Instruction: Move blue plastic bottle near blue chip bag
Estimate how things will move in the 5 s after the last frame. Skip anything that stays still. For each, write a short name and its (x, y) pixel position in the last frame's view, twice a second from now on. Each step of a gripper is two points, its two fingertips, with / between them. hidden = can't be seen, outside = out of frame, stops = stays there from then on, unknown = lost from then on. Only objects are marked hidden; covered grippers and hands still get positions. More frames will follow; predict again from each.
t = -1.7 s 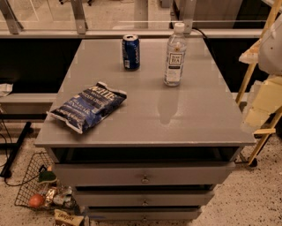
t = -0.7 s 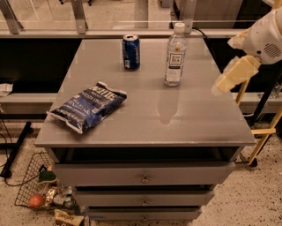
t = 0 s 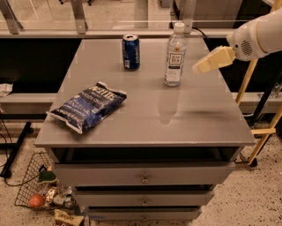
clear plastic bottle with white cap: (175, 56) (175, 56) (175, 56) (174, 56) (171, 54) (162, 45) (158, 48) (156, 60) (147, 79) (131, 85) (115, 90)
robot gripper: (194, 70)/(211, 54) (179, 63)/(193, 49) (167, 59)/(180, 46) (160, 57)/(172, 44) (159, 53)/(169, 42) (152, 47)/(160, 34) (148, 51)/(156, 37) (147, 64)/(155, 48) (137, 83)/(145, 65) (120, 90)/(127, 71) (103, 96)/(109, 77)

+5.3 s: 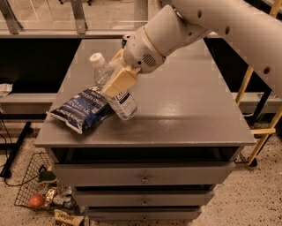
clear plastic bottle with white cap: (114, 87) (114, 79) (115, 78) (117, 82) (118, 83) (118, 82) (119, 82) (120, 84) (119, 85) (118, 87) (119, 88)
robot gripper: (102, 93)/(108, 74) (101, 85)/(108, 66) (103, 84)/(110, 65) (105, 86)/(112, 68) (106, 87)/(113, 69) (107, 86)/(114, 69) (107, 86)/(114, 69) (108, 87)/(115, 71) (107, 88)/(115, 72) (106, 91)/(115, 70) (110, 104)/(119, 56)

